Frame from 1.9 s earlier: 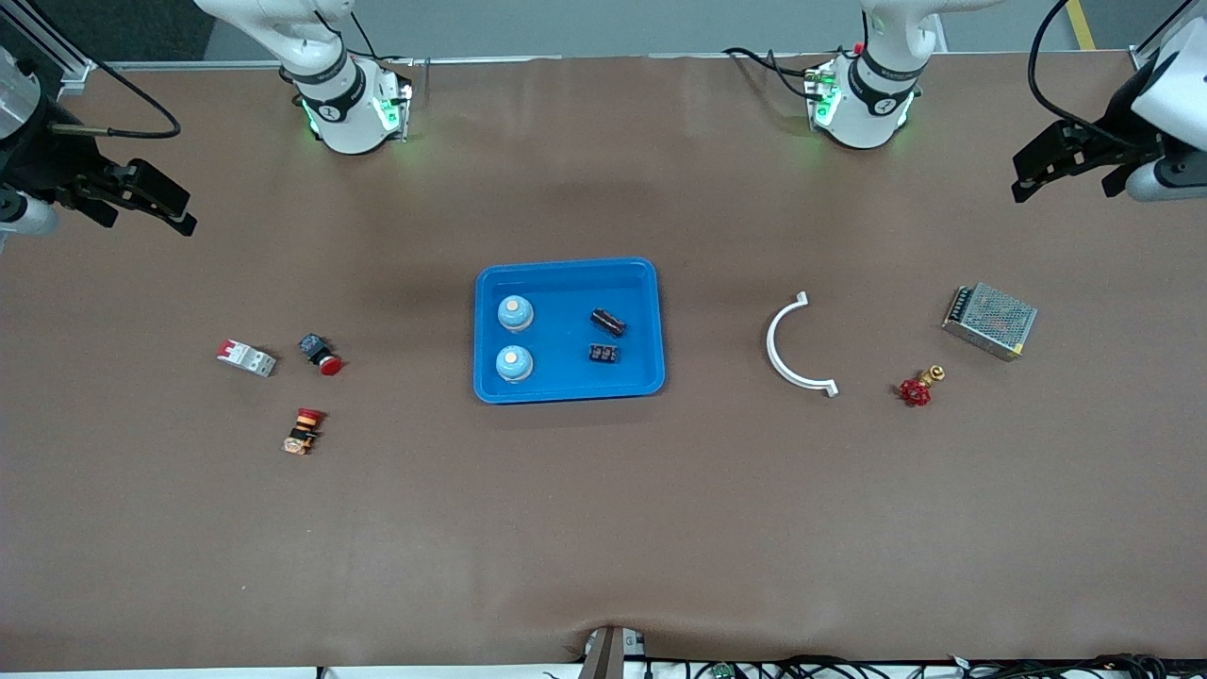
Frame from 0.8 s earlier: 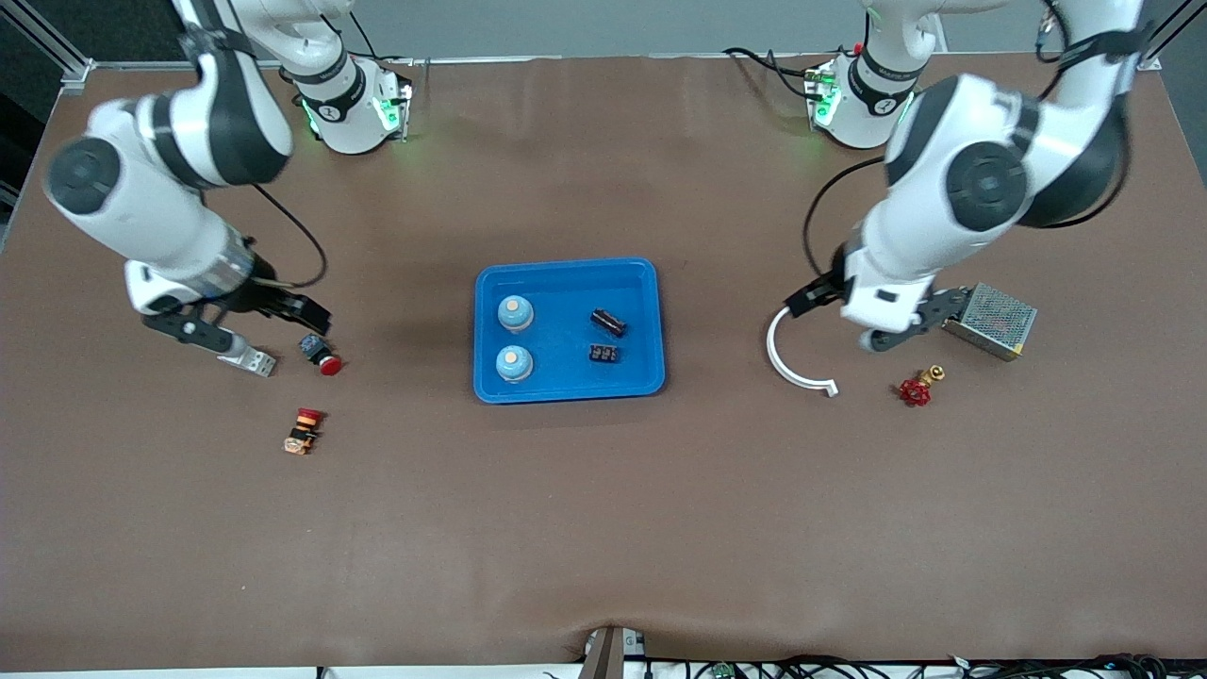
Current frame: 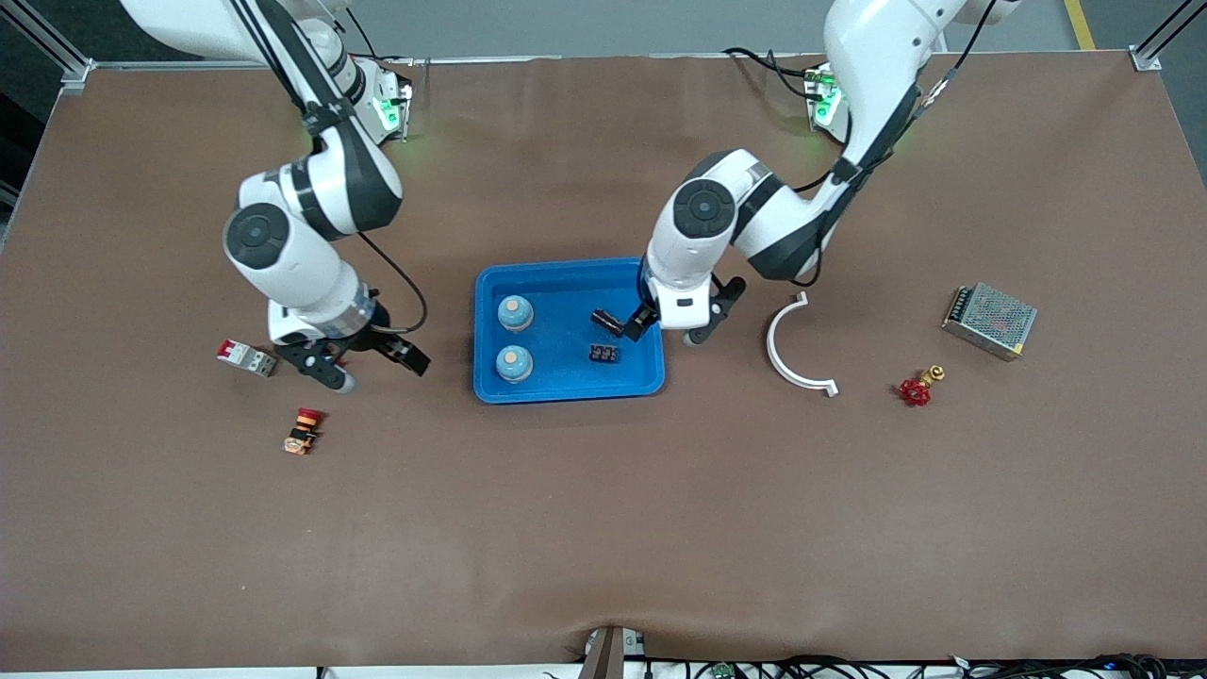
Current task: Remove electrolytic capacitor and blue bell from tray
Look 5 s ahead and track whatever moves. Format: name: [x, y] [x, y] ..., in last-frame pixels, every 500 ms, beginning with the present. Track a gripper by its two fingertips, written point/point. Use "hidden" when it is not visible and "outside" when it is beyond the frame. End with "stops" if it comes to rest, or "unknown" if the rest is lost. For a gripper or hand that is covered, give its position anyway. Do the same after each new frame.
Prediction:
blue bell: [513, 364] [513, 364] [513, 364] [513, 364] [513, 364] [513, 364] [513, 364] [513, 364] [512, 364] [497, 369] [425, 380]
robot's left gripper: [636, 334]/[667, 296] [603, 332]/[627, 299] [597, 335]/[616, 309] [602, 329]/[611, 318] [633, 336]/[643, 324] [750, 336]/[761, 322] [817, 341]/[827, 328] [807, 339]/[817, 327] [813, 348]/[821, 336] [807, 363]/[828, 332] [778, 377]/[804, 331]
robot's right gripper: [382, 346]/[425, 370] [448, 351]/[489, 376] [454, 368]/[495, 393] [465, 371]/[505, 395] [480, 367]/[520, 390] [497, 352]/[537, 377] [492, 354]/[532, 378] [493, 354]/[530, 377] [499, 359]/[526, 375] [481, 365]/[509, 384] [404, 379]/[437, 392]

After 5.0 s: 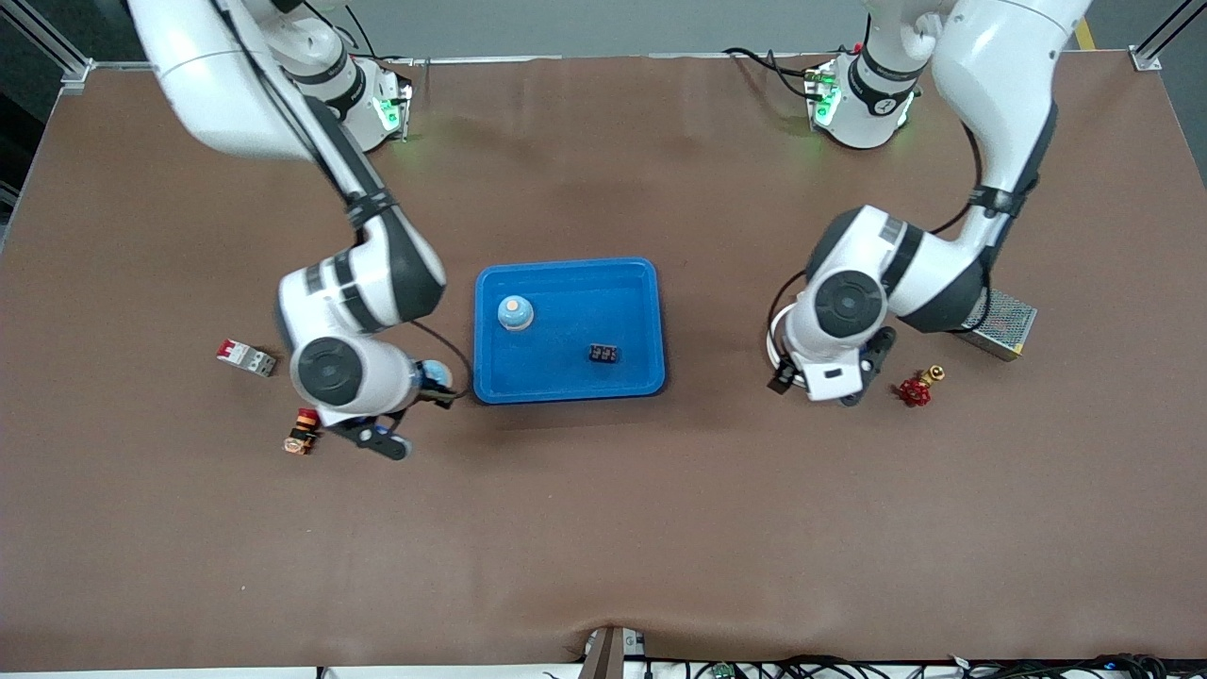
blue bell: [432, 379] [301, 400] [252, 420] [235, 429] stops
robot's left gripper: [783, 377]/[810, 332] [686, 372]/[705, 325] [621, 380]/[636, 333] [599, 375]/[611, 337] [596, 371]/[607, 336] [598, 363]/[604, 344] [634, 375]/[640, 358] [740, 368]/[749, 350] [838, 340]/[849, 325] [878, 337]/[890, 322] [876, 328]/[889, 314]
robot's right gripper: [411, 377]/[444, 391] [284, 407]/[319, 408] [231, 430]/[266, 423] [213, 441]/[246, 430] [219, 440]/[251, 429] [215, 437]/[248, 426] [213, 437]/[248, 426] [215, 427]/[266, 419] [276, 405]/[325, 410] [315, 327]/[369, 343] [431, 295]/[476, 313]

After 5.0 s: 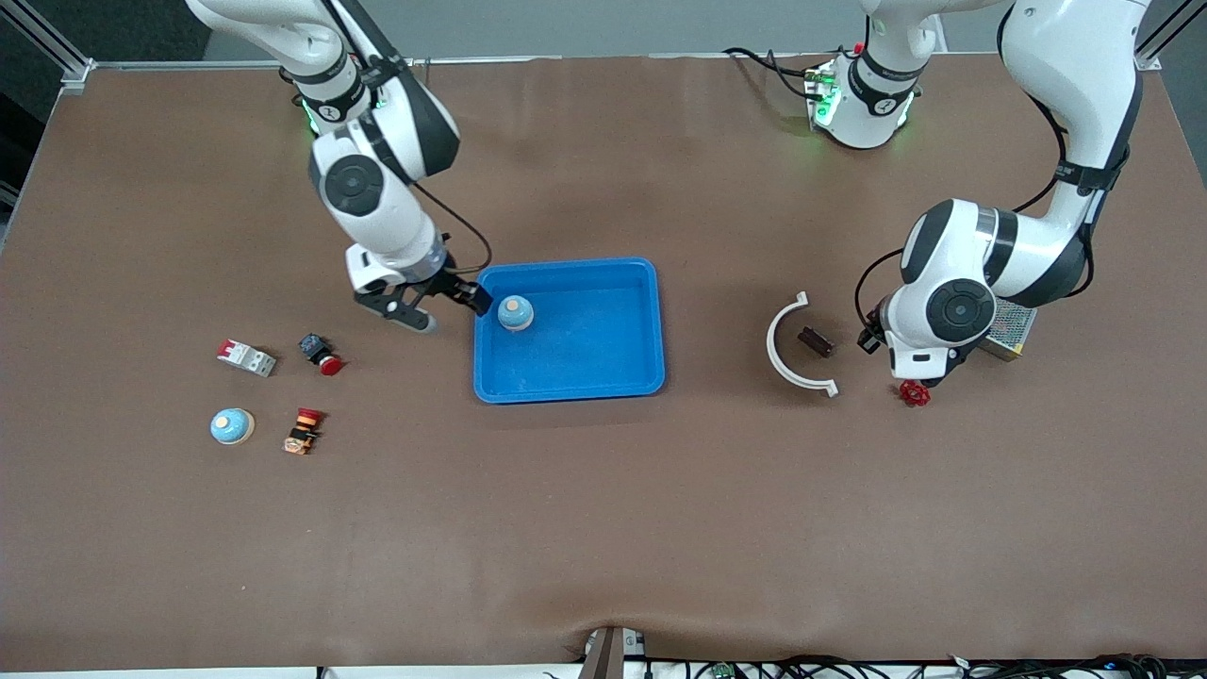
blue bell: [515, 313] [515, 313] [515, 313] [515, 313] [515, 314] [515, 314] [505, 315] [429, 316] [328, 327] [257, 333] [254, 315]
robot's left gripper: [875, 326]/[888, 313] [872, 329]/[885, 316] [887, 340]/[898, 326] [885, 359]/[910, 329] [884, 384]/[922, 343] [904, 382]/[957, 345] [947, 335]/[1020, 309] [1003, 282]/[1086, 272] [1011, 248]/[1094, 243] [1006, 236]/[1090, 232] [1005, 233]/[1090, 229]
robot's right gripper: [437, 292]/[482, 310] [473, 289]/[514, 308] [482, 292]/[522, 311] [495, 293]/[534, 313] [496, 298]/[535, 318] [504, 302]/[533, 317] [497, 305]/[523, 319] [425, 301]/[457, 317] [293, 323]/[330, 327] [232, 331]/[265, 327] [242, 311]/[275, 307]

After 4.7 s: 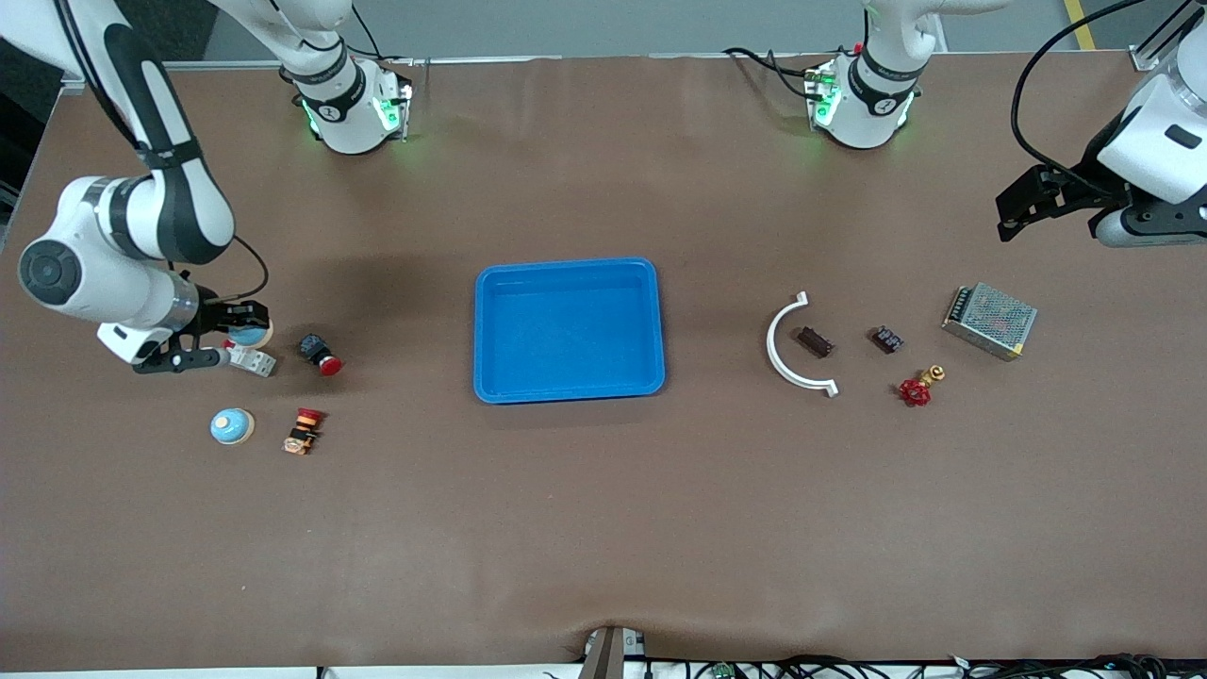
blue bell: [251, 328] [256, 308] [238, 302] [258, 304] [271, 311] stops
robot's right gripper: [231, 328]/[264, 324] [239, 306]/[271, 301] [219, 303]/[250, 297] [241, 303]/[271, 297] [255, 311]/[284, 305] [251, 311]/[287, 304] [220, 303]/[268, 293] [177, 311]/[235, 303] [181, 319]/[240, 318] [190, 326]/[250, 323] [179, 321]/[242, 324]

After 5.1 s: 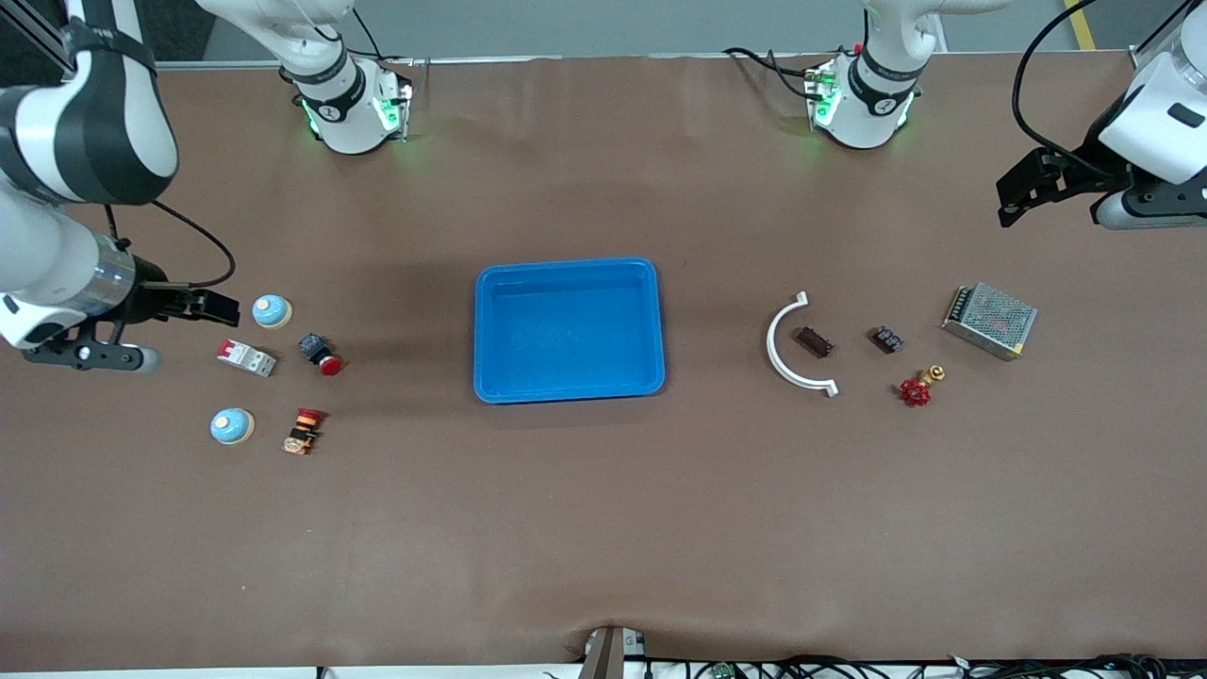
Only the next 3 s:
robot's right gripper: [169, 315]/[234, 320] [92, 290]/[161, 302] [50, 267]/[123, 280] [74, 251]/[147, 259] [142, 270]/[214, 270] [122, 278]/[197, 280] [102, 263]/[179, 264]

